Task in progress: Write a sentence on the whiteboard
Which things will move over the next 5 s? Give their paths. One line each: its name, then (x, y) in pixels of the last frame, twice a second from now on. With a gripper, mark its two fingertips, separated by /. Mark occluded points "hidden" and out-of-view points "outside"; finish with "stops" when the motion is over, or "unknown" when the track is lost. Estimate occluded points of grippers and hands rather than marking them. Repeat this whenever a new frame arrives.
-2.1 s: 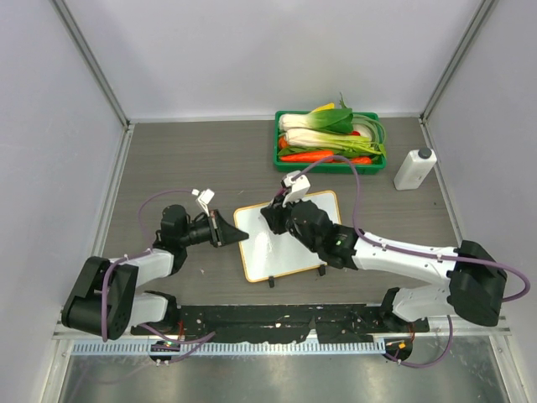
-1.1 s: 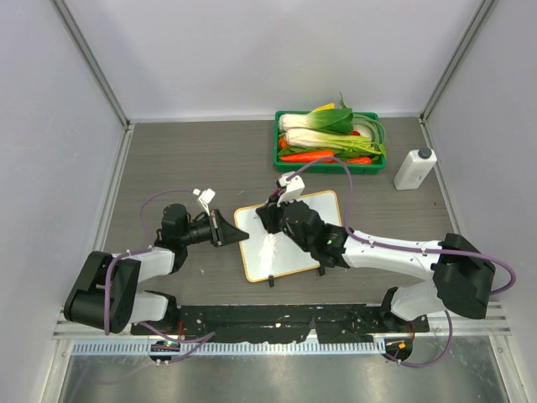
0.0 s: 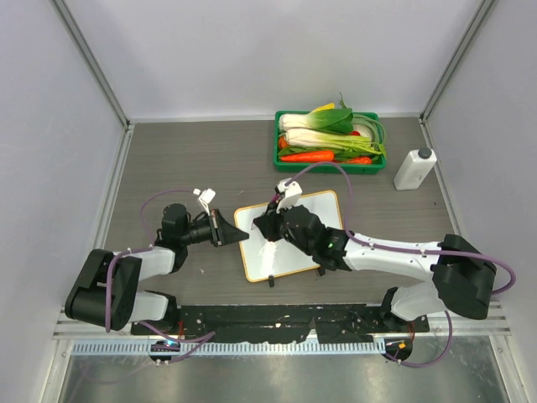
magenta marker: (264, 213) (266, 209) (266, 209) (267, 209) (267, 208) (270, 208) (271, 205) (271, 203) (270, 206) stops
robot's right gripper: (256, 220)/(259, 219) (257, 214)/(260, 213) (258, 217)/(261, 216) (258, 216)/(261, 215) (260, 214)/(263, 214) (263, 214)/(266, 214) (263, 210)/(266, 209) (265, 208)/(268, 207) (263, 213)/(266, 212) (262, 218)/(265, 217) (262, 217)/(264, 216)

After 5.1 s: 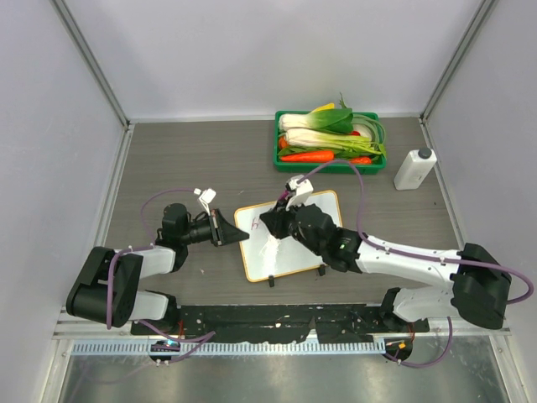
magenta marker: (272, 208) (273, 209) (275, 210) (276, 211) (275, 209) (274, 207) (281, 206) stops
robot's right gripper: (262, 216)/(265, 215) (266, 214)/(269, 213) (266, 215)/(269, 214) (269, 218)/(271, 217) (270, 213)/(273, 213) (266, 215)/(269, 214) (273, 212)/(276, 211) (273, 213)/(276, 212) (274, 219)/(276, 218) (274, 225)/(277, 224) (276, 214)/(279, 213)

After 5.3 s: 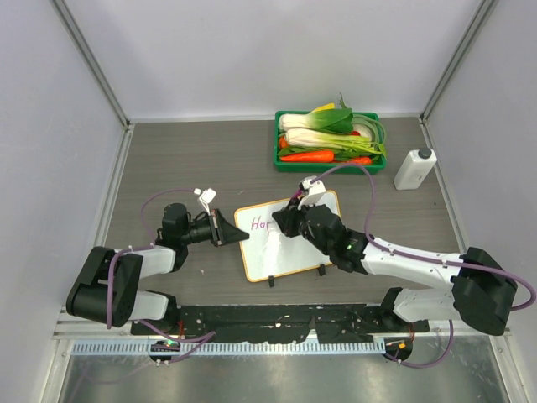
robot's right gripper: (275, 214)/(278, 213) (273, 212)/(276, 211) (278, 211)/(281, 210) (276, 214)/(279, 214) (273, 216)/(276, 215) (281, 210)/(284, 210) (281, 212)/(284, 212) (285, 211)/(288, 211) (285, 209)/(287, 208) (282, 211)/(284, 211) (286, 216)/(289, 215)

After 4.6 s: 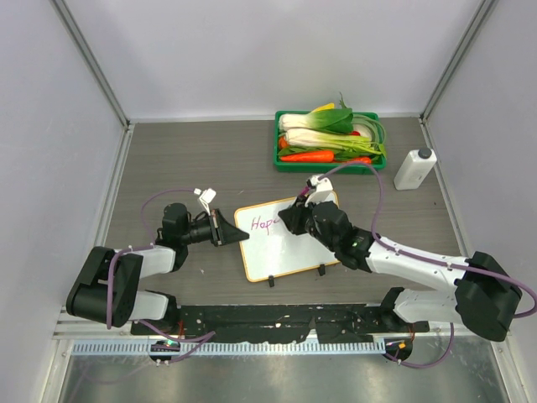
magenta marker: (291, 204) (295, 206) (302, 202) (308, 197) (311, 194) (308, 195) (306, 196) (307, 203) (306, 209) (305, 206) (305, 203)
robot's right gripper: (282, 212)/(284, 212) (286, 215)/(289, 215) (290, 211)/(293, 210) (300, 200)/(303, 200) (302, 200)/(305, 200) (299, 201)/(302, 200) (297, 203)/(300, 203) (298, 211)/(301, 210) (296, 219)/(299, 218) (293, 212)/(296, 211) (296, 210)/(300, 209)

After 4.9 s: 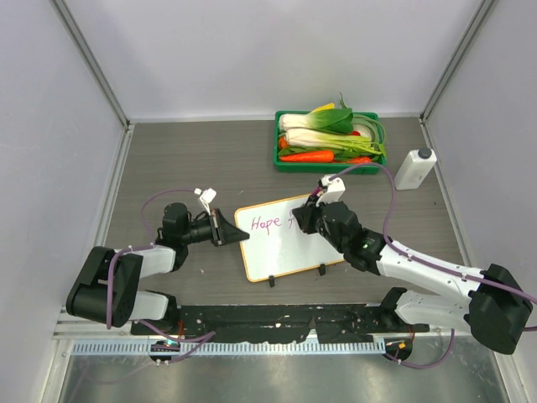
magenta marker: (305, 203) (310, 200) (313, 199) (311, 200) (311, 204) (312, 204) (311, 202) (309, 201) (314, 199) (315, 201) (317, 204)
robot's right gripper: (296, 210)/(299, 210) (299, 209)/(303, 208) (303, 205)/(306, 205) (302, 207)/(305, 207) (301, 212)/(304, 211) (304, 212)/(307, 212) (305, 208)/(308, 208) (301, 207)/(304, 206) (306, 204)/(309, 204) (307, 206)/(310, 206) (309, 212)/(312, 211)

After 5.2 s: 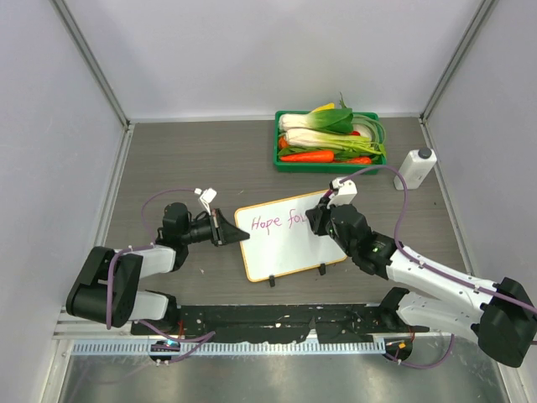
magenta marker: (317, 205) (317, 203) (315, 200) (319, 199) (323, 198) (328, 198) (335, 199) (342, 200) (340, 201) (336, 202) (332, 204)
robot's right gripper: (309, 212)/(312, 212) (309, 210)/(312, 210) (308, 206)/(311, 206) (310, 204)/(313, 204) (312, 205)/(315, 205) (319, 199)/(322, 199) (325, 203)/(328, 203) (328, 203)/(331, 203) (327, 206)/(330, 206) (323, 208)/(326, 208) (317, 209)/(320, 208)

